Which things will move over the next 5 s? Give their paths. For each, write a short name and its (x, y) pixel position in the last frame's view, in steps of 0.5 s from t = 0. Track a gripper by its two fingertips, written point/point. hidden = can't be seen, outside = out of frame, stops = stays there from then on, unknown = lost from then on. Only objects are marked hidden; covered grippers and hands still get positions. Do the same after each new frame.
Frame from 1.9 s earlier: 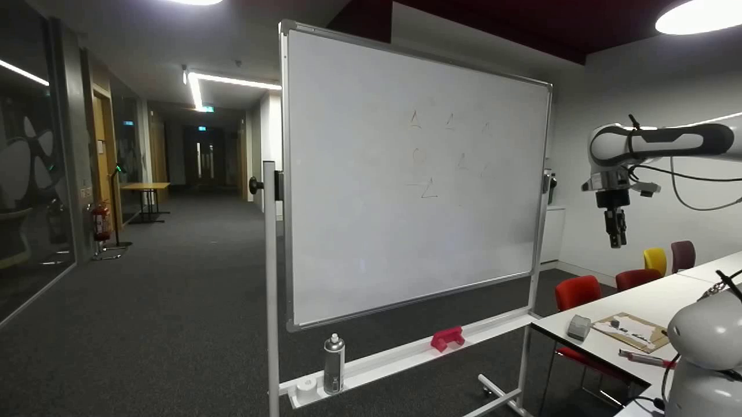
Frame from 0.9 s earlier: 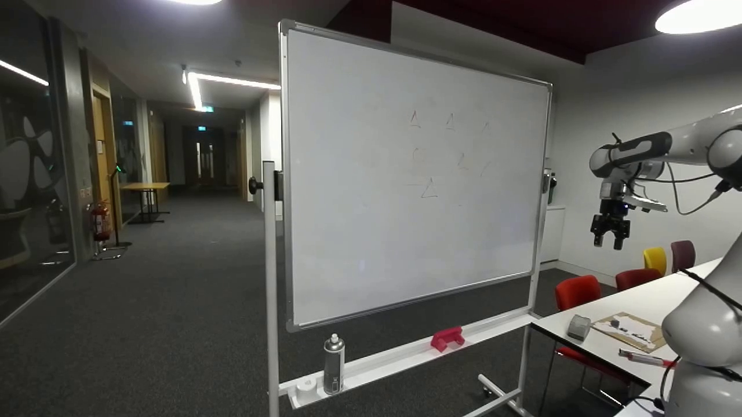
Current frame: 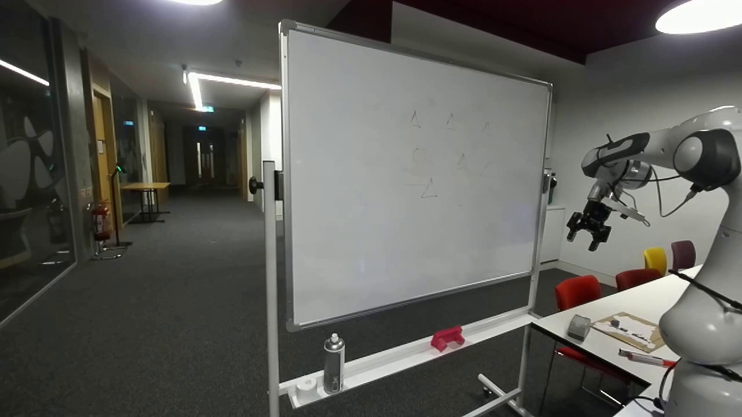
gripper: (591, 252)/(571, 243) (588, 267)/(565, 257) (594, 274)/(569, 265) (592, 277)/(567, 268) (588, 299)/(564, 291) (593, 312)/(568, 305) (598, 315)/(573, 309) (601, 318)/(576, 311) (595, 323)/(570, 316) (590, 330)/(569, 324) (588, 326)/(572, 321)

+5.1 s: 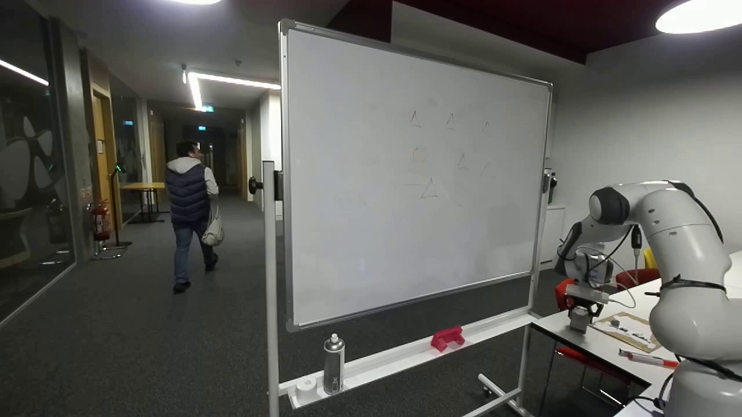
grey whiteboard eraser: (579, 320) (584, 307) (589, 303) (596, 303) (596, 303) (595, 303) (594, 302) (588, 290) (582, 277) (575, 268) (571, 249)
gripper: (588, 324)/(573, 319) (590, 310)/(574, 305) (598, 305)/(581, 302) (602, 303)/(585, 303) (602, 303)/(585, 303) (602, 303)/(585, 303) (599, 302)/(583, 302) (591, 286)/(575, 287) (580, 268)/(565, 271) (578, 268)/(563, 271) (570, 244)/(555, 246)

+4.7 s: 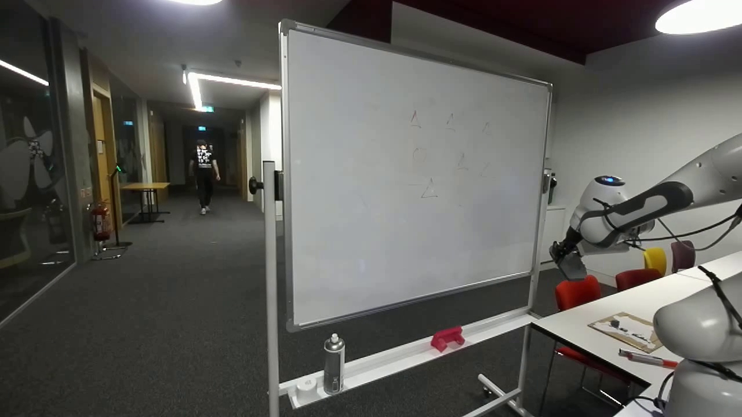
grey whiteboard eraser: (572, 265) (570, 236) (566, 225) (559, 223) (548, 210) (533, 187) (527, 176) (520, 164) (516, 159) (510, 149) (504, 138)
gripper: (573, 262)/(557, 263) (572, 231)/(556, 233) (568, 221)/(552, 226) (562, 221)/(548, 226) (548, 209)/(534, 213) (535, 181)/(521, 184) (532, 181)/(518, 183) (523, 162)/(510, 164) (519, 155)/(506, 156) (512, 149)/(500, 151) (507, 135)/(495, 135)

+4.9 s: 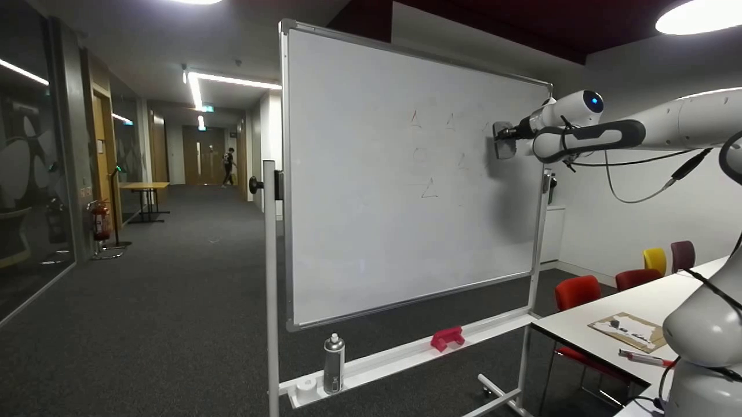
grey whiteboard eraser: (504, 140) (502, 131) (500, 131) (500, 127) (501, 122) (500, 120) (497, 118) (495, 117) (493, 122) (492, 131) (491, 139)
gripper: (508, 140)/(496, 140) (505, 130)/(494, 130) (503, 129)/(492, 130) (494, 129)/(483, 130) (501, 122)/(490, 123) (502, 120)/(491, 120) (501, 119)/(490, 119) (500, 116)/(489, 115) (499, 117)/(488, 117) (496, 129)/(485, 129) (494, 137)/(483, 138)

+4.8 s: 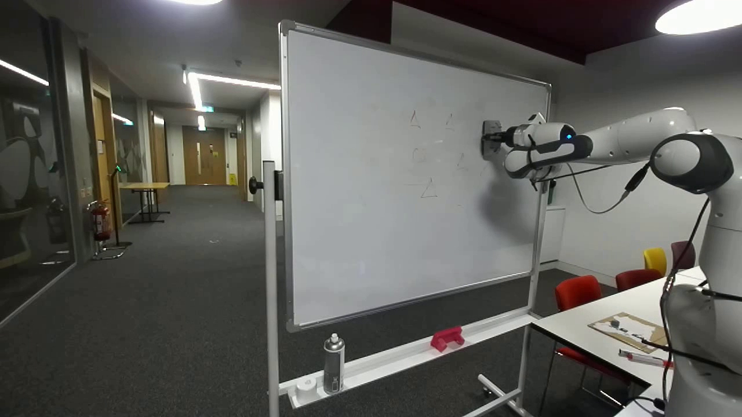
gripper: (495, 136)/(484, 137) (491, 139)/(480, 142) (489, 141)/(479, 144) (507, 137)/(496, 139) (512, 137)/(501, 138) (499, 131)/(488, 133) (498, 133)/(487, 134) (494, 133)/(484, 134) (495, 133)/(484, 134) (509, 133)/(498, 133) (508, 132)/(497, 132)

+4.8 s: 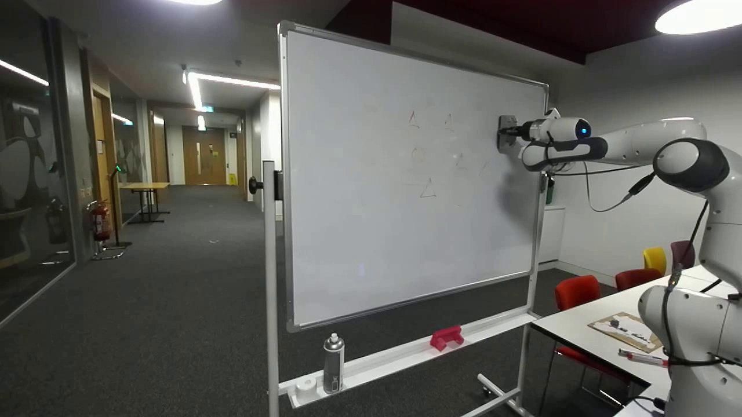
grey whiteboard eraser: (507, 133) (494, 135) (481, 138) (467, 139) (451, 138) (446, 132) (457, 122) (471, 116) (465, 120) (451, 128) (452, 129)
gripper: (511, 132)/(500, 132) (500, 131)/(490, 133) (484, 135)/(474, 138) (472, 137)/(462, 141) (449, 135)/(441, 139) (446, 133)/(437, 138) (459, 119)/(450, 123) (478, 112)/(468, 115) (469, 116)/(460, 120) (451, 129)/(443, 135) (443, 146)/(437, 155)

